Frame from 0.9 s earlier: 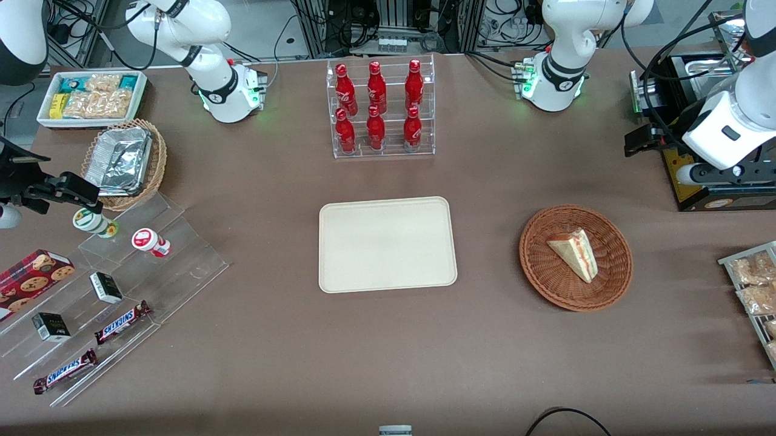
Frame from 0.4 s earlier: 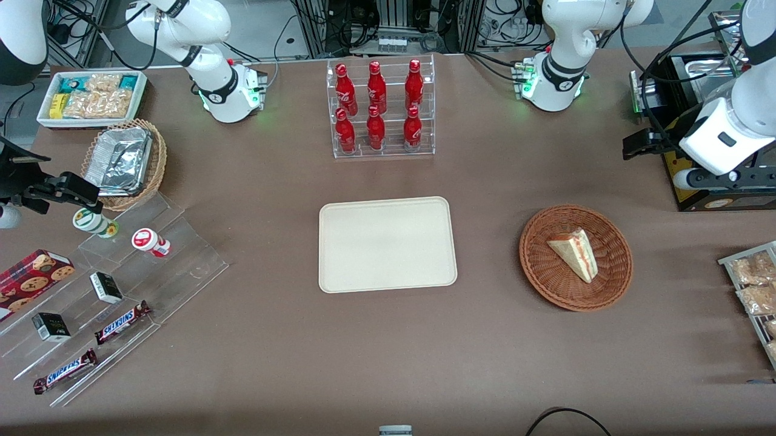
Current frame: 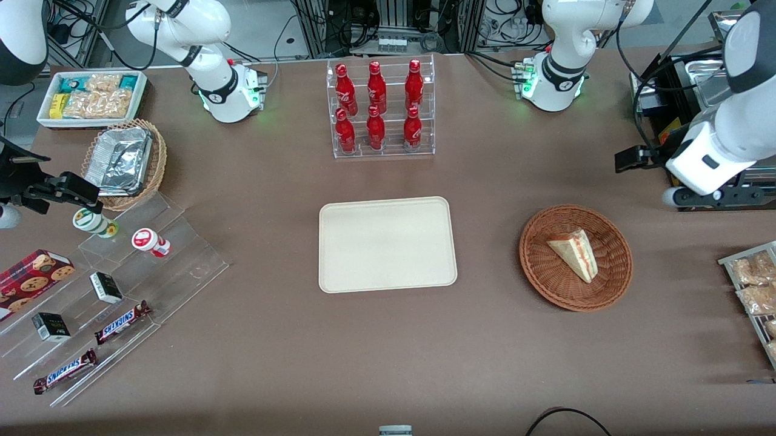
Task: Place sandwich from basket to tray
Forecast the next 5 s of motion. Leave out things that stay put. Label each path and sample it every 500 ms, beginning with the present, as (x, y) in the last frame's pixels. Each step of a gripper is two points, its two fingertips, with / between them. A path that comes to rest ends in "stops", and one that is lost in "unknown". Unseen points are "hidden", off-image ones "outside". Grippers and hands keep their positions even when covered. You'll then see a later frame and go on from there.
triangular sandwich: (576, 253) (576, 253) (576, 253) (576, 253) (576, 253) (576, 253) (576, 253) (576, 253) (577, 253) (572, 256) (501, 248)
gripper: (619, 167)/(666, 166) (603, 190)/(647, 189) (588, 212)/(627, 210) (583, 229)/(619, 225) (583, 245)/(612, 227) (579, 251)/(602, 228) (567, 250)/(591, 228) (564, 250)/(585, 230) (571, 245)/(579, 237) (567, 242)/(571, 239) (497, 227)/(502, 225)

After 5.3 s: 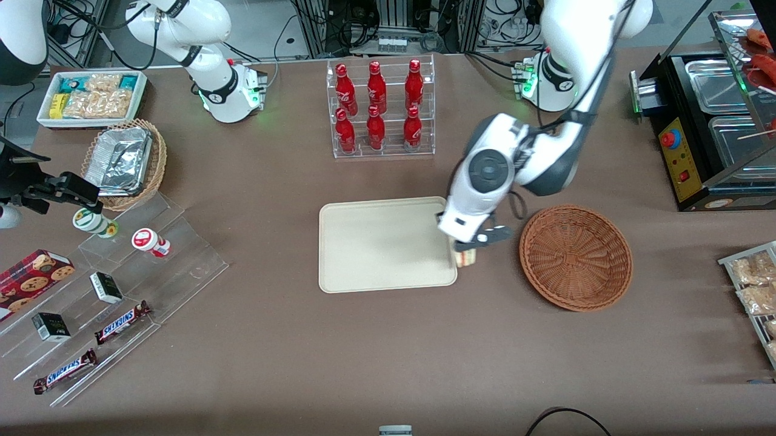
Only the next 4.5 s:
triangular sandwich: (463, 245) (417, 242) (404, 241) stops
gripper: (458, 222)/(464, 220) (406, 222)/(411, 221) (398, 223)/(403, 222) (395, 226)/(400, 225) (385, 229)/(406, 223) (381, 220)/(415, 210) (423, 224)/(461, 218) (497, 223)/(539, 219) (565, 203)/(609, 203) (598, 181)/(643, 179)

